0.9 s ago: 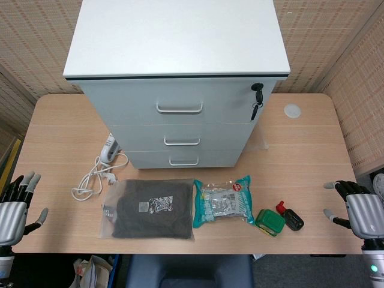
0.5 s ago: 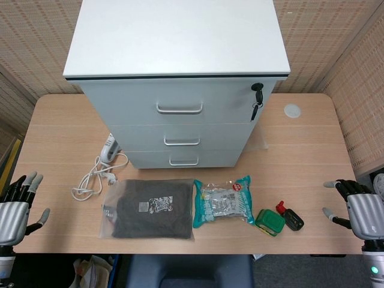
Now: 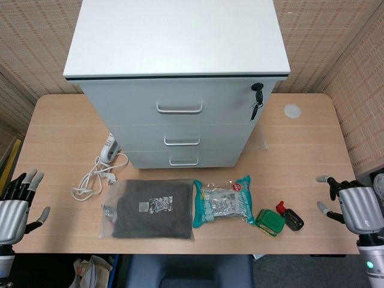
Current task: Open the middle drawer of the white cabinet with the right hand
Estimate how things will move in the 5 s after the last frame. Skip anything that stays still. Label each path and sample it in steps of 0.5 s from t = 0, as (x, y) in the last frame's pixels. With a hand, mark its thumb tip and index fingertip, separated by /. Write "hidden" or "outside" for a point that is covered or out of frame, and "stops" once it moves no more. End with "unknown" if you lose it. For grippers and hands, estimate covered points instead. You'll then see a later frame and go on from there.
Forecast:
white middle drawer: (181, 138) (181, 138) (181, 138) (181, 138) (181, 138) (181, 138) (181, 138) (181, 139) (181, 142) (181, 145) (181, 148)
left robot hand: (49, 208)/(43, 174) (52, 206)/(47, 172) (51, 208)/(46, 174) (51, 209)/(47, 175) (50, 209)/(46, 176) (52, 209)/(48, 175) (52, 209)/(48, 175) (53, 209)/(49, 175) (53, 209)/(49, 176) (53, 209)/(49, 176) (55, 208)/(52, 175)
right robot hand: (319, 203)/(317, 179) (291, 189)/(281, 169) (260, 179)/(243, 156) (230, 171)/(209, 146) (214, 166)/(193, 145) (209, 163)/(190, 143) (207, 161)/(188, 142) (205, 162)/(187, 143) (207, 168)/(187, 149) (208, 175)/(186, 156) (210, 182)/(188, 162)

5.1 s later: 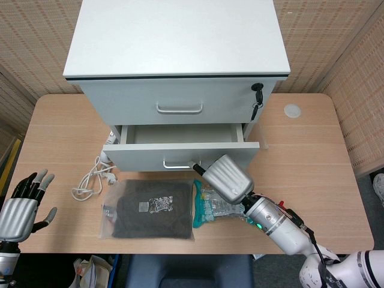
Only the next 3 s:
white middle drawer: (181, 149) (181, 152) (181, 157) (181, 160) stops
right robot hand: (211, 183)/(188, 164) (213, 192)/(190, 173) (215, 202)/(190, 183) (218, 208)/(190, 190) (221, 215)/(187, 196) (245, 212)/(219, 194) (278, 203)/(267, 187)

